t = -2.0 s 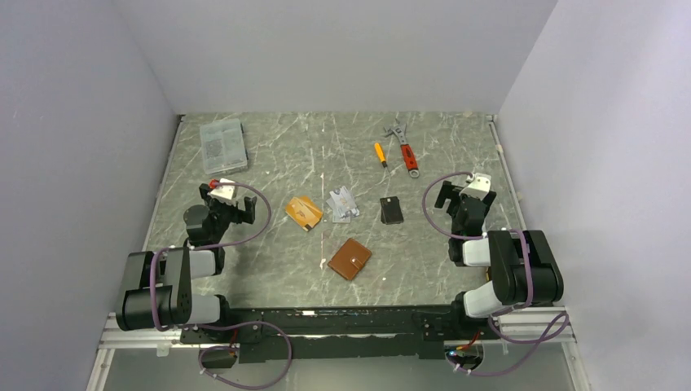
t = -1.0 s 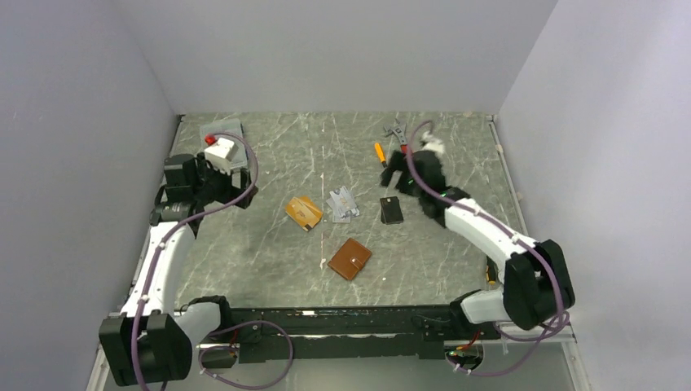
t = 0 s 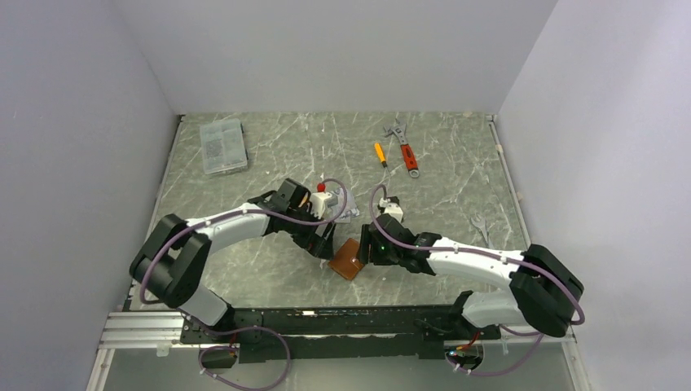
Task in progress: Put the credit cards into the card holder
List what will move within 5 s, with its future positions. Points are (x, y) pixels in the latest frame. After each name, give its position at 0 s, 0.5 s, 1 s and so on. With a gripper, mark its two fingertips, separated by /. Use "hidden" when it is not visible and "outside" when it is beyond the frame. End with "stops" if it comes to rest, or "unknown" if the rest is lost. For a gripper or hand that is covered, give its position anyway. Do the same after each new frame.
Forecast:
robot's left gripper: (317, 245)/(333, 258) (329, 248)/(343, 259) (335, 245)/(347, 256) (342, 253)/(349, 258) (343, 253)/(343, 253) (343, 243)/(343, 243) (341, 246)/(341, 246) stops
robot's right gripper: (358, 255)/(376, 256) (361, 253)/(364, 254) (362, 249)/(362, 249) (364, 250)/(364, 250) (366, 254)/(385, 256) (352, 262)/(374, 256) (351, 257)/(370, 249) (345, 254)/(357, 249) (350, 250)/(359, 247) (354, 252)/(355, 252) (378, 253)/(378, 253)

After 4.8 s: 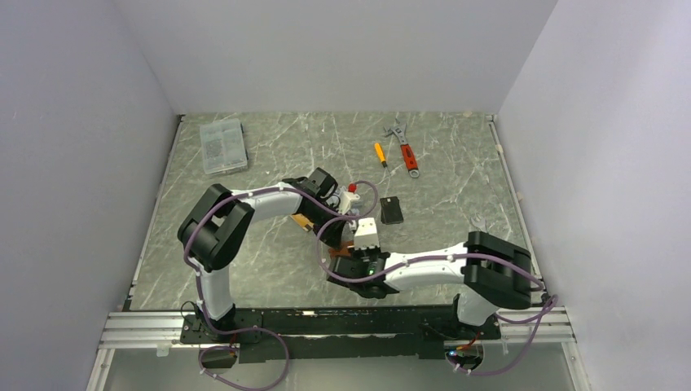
robot's left gripper: (339, 248)/(339, 248) (336, 245)/(336, 245) (322, 212)/(333, 228) (277, 209)/(296, 215) (279, 199)/(297, 204) (287, 200)/(300, 203) (277, 206)/(294, 210) (287, 224)/(302, 222) (292, 215)/(305, 213) (286, 204)/(299, 202) (284, 213)/(293, 214)
robot's right gripper: (370, 253)/(370, 253) (390, 249)/(397, 249) (374, 226)/(391, 227) (320, 198)/(330, 198) (311, 213)/(315, 213) (312, 211)/(319, 212) (310, 204)/(318, 205) (308, 193)/(319, 193) (310, 203)/(318, 204) (306, 214)/(316, 217) (308, 206)/(320, 210)

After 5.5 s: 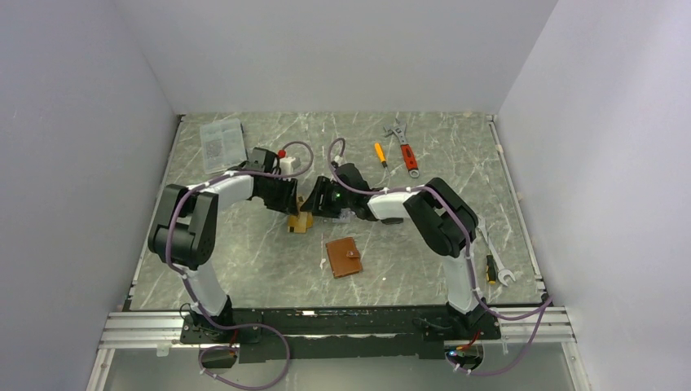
robot's right gripper: (301, 210)/(312, 214) (305, 210)/(312, 214) (306, 210)/(313, 214) (307, 211)/(313, 214) (308, 211)/(314, 214) (314, 212)/(316, 213) (311, 213)/(312, 213) (307, 208)/(307, 208) (304, 196)/(305, 196) (303, 192)/(305, 193) (299, 193)/(305, 197)

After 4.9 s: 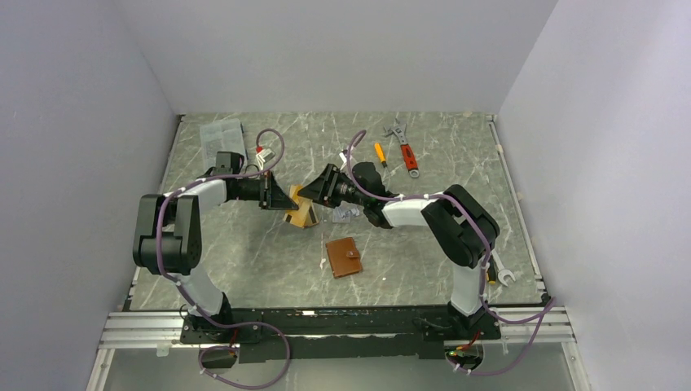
robot's left gripper: (297, 207)/(298, 207) (296, 209)/(297, 208) (295, 213)/(294, 213) (290, 212)/(291, 214) (287, 210)/(292, 213) (288, 204)/(291, 207) (288, 205)/(292, 207) (288, 202)/(292, 205) (290, 205)/(291, 205) (290, 201)/(290, 201) (285, 195)/(285, 195)
robot's right gripper: (299, 193)/(306, 197) (303, 195)/(303, 195) (306, 190)/(306, 190) (306, 186)/(306, 186) (307, 182)/(307, 182) (305, 186)/(306, 186) (305, 188)/(305, 188) (304, 185)/(304, 185) (303, 184)/(304, 184) (304, 182)/(304, 182) (303, 186)/(305, 187)

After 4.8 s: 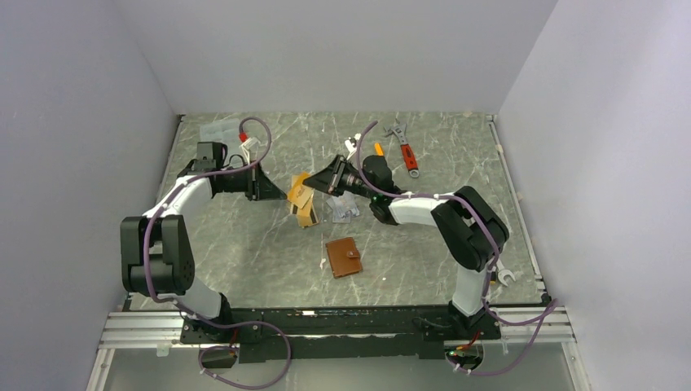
gold credit card: (300, 191) (300, 194) (303, 199) (329, 231) (350, 253) (360, 256) (371, 259) (372, 263) (369, 265) stops
gold card with black stripe: (300, 203) (303, 242) (309, 255) stops
gold credit card: (301, 198) (299, 208) (290, 220) stops
robot's left gripper: (286, 196)/(286, 196) (285, 196)/(285, 196) (285, 197)/(286, 197) (297, 213)/(301, 216) (294, 217)/(299, 222) (292, 217)/(297, 222) (308, 221)/(315, 233) (349, 242)/(352, 270) (349, 249)/(351, 279) (349, 250)/(350, 271) (346, 246)/(349, 261)
robot's right gripper: (303, 183)/(304, 183) (303, 189)/(304, 190) (303, 191)/(303, 191) (335, 226)/(336, 226) (349, 245)/(350, 245) (363, 245)/(364, 245) (369, 253)/(369, 253) (369, 259)/(369, 259) stops

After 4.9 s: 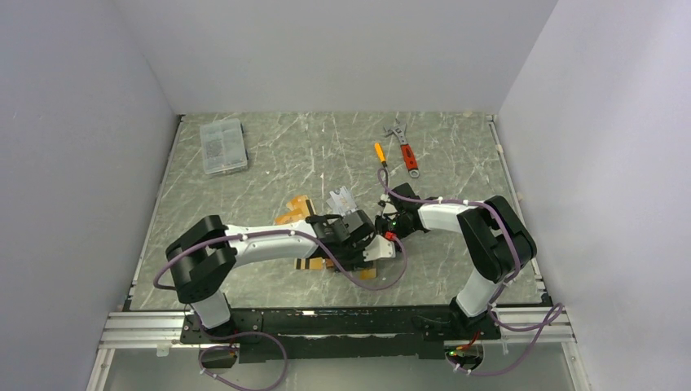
brown leather card holder: (339, 253) (338, 253) (338, 253) (337, 253) (336, 252) (331, 251) (326, 250) stops
gold credit card: (367, 265) (367, 265) (367, 265) (365, 265) (365, 265) (364, 265) (364, 266) (366, 267) (368, 262) (357, 252) (342, 249)
robot's left gripper: (347, 249)/(349, 265) (344, 244)/(348, 260) (343, 239)/(348, 264) (359, 249)/(359, 273) (350, 247)/(350, 265) (339, 239)/(340, 257) (309, 237)/(312, 253) (296, 237)/(301, 251) stops
robot's right gripper: (366, 260)/(366, 260) (366, 260)/(366, 260) (365, 260)/(365, 260) (365, 261)/(365, 261) (363, 261)/(364, 261) (363, 261)/(363, 261) (363, 262)/(363, 262) (366, 262)/(366, 262) (369, 256)/(369, 256) (355, 242)/(355, 243) (339, 239)/(339, 240)

